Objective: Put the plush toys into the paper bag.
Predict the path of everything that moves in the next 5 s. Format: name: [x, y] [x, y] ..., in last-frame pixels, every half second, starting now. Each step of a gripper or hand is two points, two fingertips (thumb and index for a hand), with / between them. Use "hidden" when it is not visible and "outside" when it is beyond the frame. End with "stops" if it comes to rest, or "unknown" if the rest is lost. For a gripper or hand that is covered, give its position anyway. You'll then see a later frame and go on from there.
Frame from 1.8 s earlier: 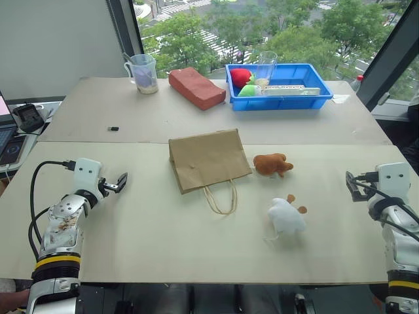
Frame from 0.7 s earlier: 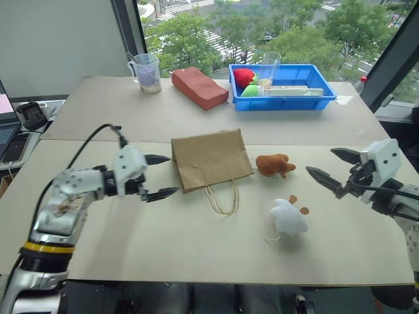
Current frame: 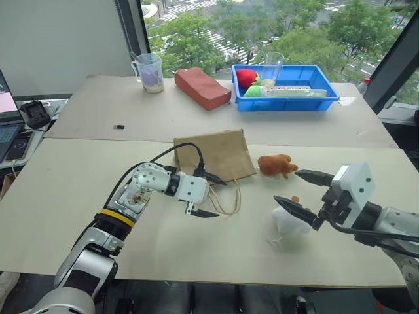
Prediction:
brown paper bag: [213, 160] [213, 160] [213, 160] [213, 155] [213, 150] [211, 151] [204, 147] [200, 143] stops
left gripper: [219, 215]/[227, 184] [225, 212]/[233, 183] [230, 193]/[234, 183] [228, 165]/[229, 162] [230, 145]/[230, 143] [233, 137]/[232, 134] [222, 103]/[221, 100] [214, 85]/[213, 83] [214, 91]/[212, 89] [214, 97]/[212, 94] [216, 106]/[215, 103]
right gripper: [273, 196]/[294, 172] [280, 199]/[301, 175] [279, 199]/[300, 175] [267, 189]/[284, 172] [239, 173]/[247, 167] [223, 169]/[226, 167] [214, 168]/[217, 166] [210, 162]/[213, 160] [210, 155]/[213, 153] [211, 147]/[213, 145] [255, 193]/[268, 180]
human hand: outside outside [401, 130]/[405, 134] [400, 130]/[403, 134] [398, 128]/[401, 132] [394, 125]/[398, 130] [390, 123]/[394, 128] [389, 122]/[393, 126] [390, 121]/[394, 126] [390, 120]/[394, 125] [393, 123]/[397, 127]

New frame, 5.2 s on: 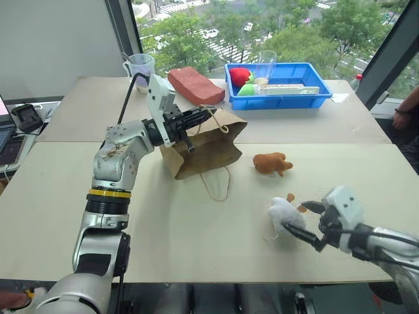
white plush toy: [289, 217] [288, 213] [277, 200] [242, 173] [217, 149] [212, 150] [207, 151] stops
brown plush toy: [273, 164] [273, 164] [273, 164] [273, 164] [273, 164] [273, 164] [273, 164] [272, 164] [267, 161] stops
left gripper: [216, 110]/[215, 107] [218, 111]/[217, 109] [218, 111]/[217, 109] [217, 113]/[216, 110] [227, 111]/[225, 108] [225, 111]/[223, 108] stops
right gripper: [281, 223]/[301, 203] [288, 230]/[304, 217] [286, 212]/[289, 210] [256, 185]/[259, 183] [225, 159]/[227, 157] [242, 164]/[250, 159] [259, 170]/[273, 161] [268, 176]/[285, 165] [273, 172]/[280, 167] [274, 167]/[281, 162] [269, 162]/[283, 148]
human hand: [393, 124]/[397, 128] [397, 127]/[401, 132] [397, 127]/[401, 132] [401, 130]/[405, 134] [397, 127]/[401, 132] stops

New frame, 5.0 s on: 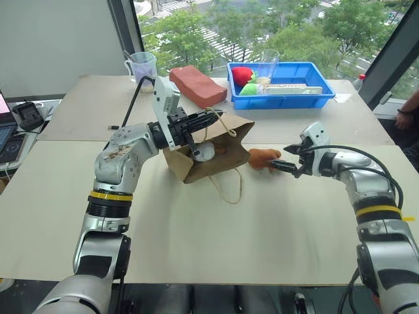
brown plush toy: [265, 160] [265, 160] [263, 156] [257, 157] [231, 153] [221, 148] [224, 151] [227, 153] [228, 150] [229, 147] hidden
right gripper: [269, 162]/[283, 148] [264, 170]/[278, 158] [268, 167]/[272, 164] [263, 168]/[266, 165] [238, 164]/[241, 161] [228, 159]/[232, 156] [230, 165]/[241, 154] [230, 177]/[246, 157] [232, 181]/[242, 169] [235, 185]/[238, 181] [233, 169]/[235, 166]

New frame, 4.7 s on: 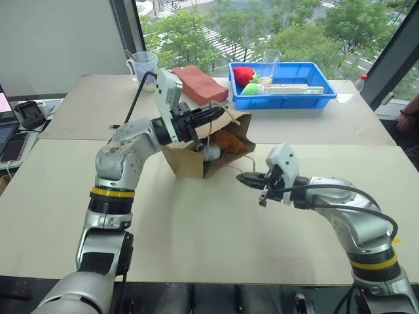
brown paper bag: [208, 144] [213, 151] [218, 158] [223, 164] [226, 165] [230, 166] [232, 166] [233, 166] [235, 165] [240, 164] [242, 164]
white plush toy: [209, 151] hidden hidden hidden [226, 170] [228, 170] [229, 170] [230, 170] hidden hidden [242, 170]
brown plush toy: [227, 141] hidden hidden hidden [238, 158] [241, 158] [243, 157] [244, 157] [245, 156] [249, 155] [252, 155]
left gripper: [227, 107]/[225, 104] [227, 111]/[225, 107] [228, 115]/[225, 110] [226, 124]/[219, 113] [210, 160]/[195, 137] [203, 183]/[188, 157] [208, 191]/[192, 163] [211, 190]/[192, 164] [214, 185]/[193, 160] [226, 186]/[206, 161] [229, 193]/[211, 167]
right gripper: [236, 177]/[238, 175] [231, 163]/[233, 160] [225, 148]/[229, 145] [223, 141]/[229, 132] [235, 146]/[247, 119] [256, 147]/[268, 118] [262, 172]/[271, 140] [260, 193]/[267, 157] [259, 191]/[266, 156] [260, 191]/[267, 156] [261, 197]/[269, 164]

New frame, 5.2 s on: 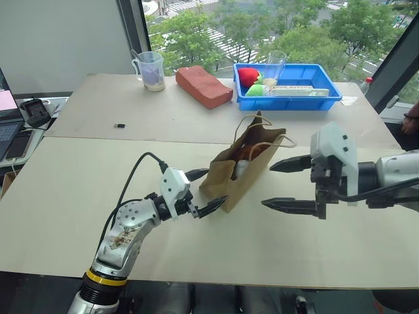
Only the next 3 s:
brown paper bag: [242, 164] [242, 164] [241, 164] [241, 160] [244, 149] [249, 165] [251, 181]
left gripper: [228, 196]/[211, 169] [231, 196]/[213, 169] [230, 192]/[211, 167] [231, 184]/[213, 164] [217, 163]/[211, 156] [214, 167]/[212, 165] [215, 178]/[213, 175]
right gripper: [261, 202]/[269, 169] [239, 188]/[241, 181] [231, 185]/[232, 183] [260, 179]/[262, 177] [283, 164]/[285, 161] [308, 146]/[310, 144] [316, 142]/[317, 140]

